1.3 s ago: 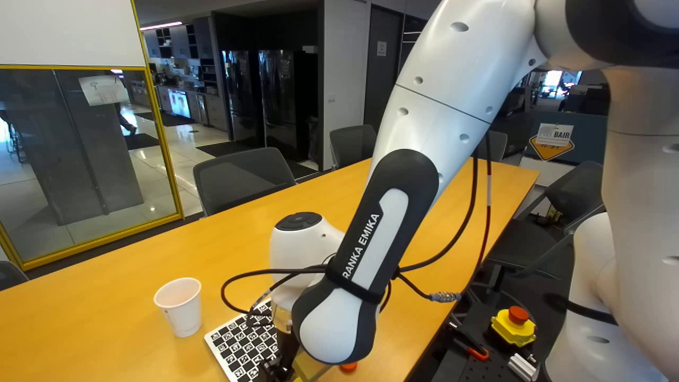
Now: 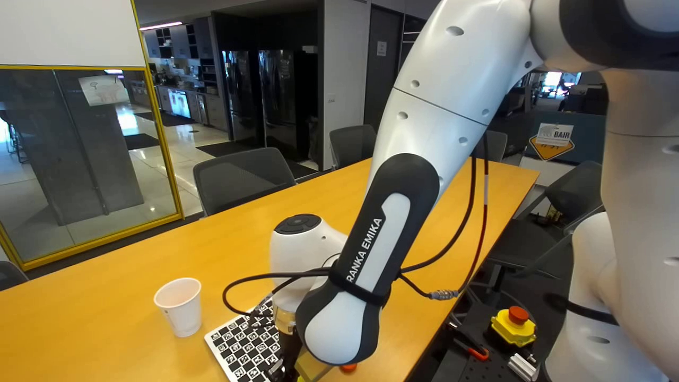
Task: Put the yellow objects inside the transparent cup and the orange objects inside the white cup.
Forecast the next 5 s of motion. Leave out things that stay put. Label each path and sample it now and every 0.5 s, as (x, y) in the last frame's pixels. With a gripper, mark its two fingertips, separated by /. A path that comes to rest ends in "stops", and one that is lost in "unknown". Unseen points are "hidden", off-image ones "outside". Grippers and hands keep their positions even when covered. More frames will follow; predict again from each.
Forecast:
yellow disc: (301, 381) (302, 338) (303, 296) (304, 254) (301, 233) (297, 237) (297, 238) (299, 238) (301, 260) (301, 272) (301, 272)
gripper: (310, 380)/outside (311, 380)/outside (304, 316)/(287, 325) (313, 252)/(298, 256) (307, 233)/(294, 235) (304, 237)/(291, 240) (304, 237)/(291, 239) (305, 237)/(293, 239) (313, 231)/(286, 236) (320, 231)/(291, 237) (337, 265)/(306, 277)

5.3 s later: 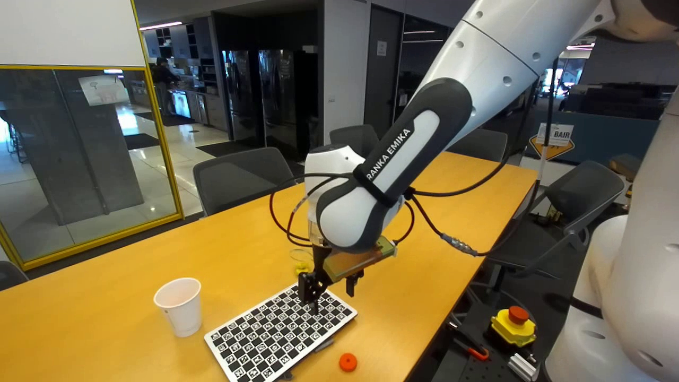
orange disc: (348, 362) (348, 362) (348, 362) (348, 362) (348, 362) (348, 362) (346, 362) (343, 354) (321, 321) (277, 288) (231, 269)
gripper: (349, 295)/(317, 312) (357, 323)/(326, 344) (353, 337)/(322, 359) (358, 347)/(325, 368) (363, 353)/(328, 372) (365, 355)/(329, 373) (357, 359)/(337, 369) (351, 355)/(335, 364) (335, 319)/(321, 329) (283, 273)/(268, 283) (239, 266)/(224, 275)

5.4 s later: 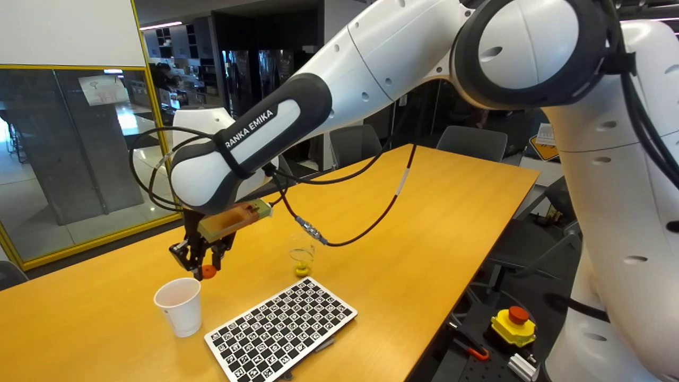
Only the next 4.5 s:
orange disc: (207, 271) (187, 277) (173, 281) (174, 282) hidden hidden hidden hidden hidden hidden
gripper: (216, 268)/(201, 277) (189, 274)/(172, 284) (182, 278)/(166, 288) (187, 275)/(164, 290) (202, 259)/(166, 280) (256, 240)/(224, 259) (316, 233)/(289, 255) (370, 224)/(347, 245) (422, 223)/(403, 243) (446, 227)/(428, 247)

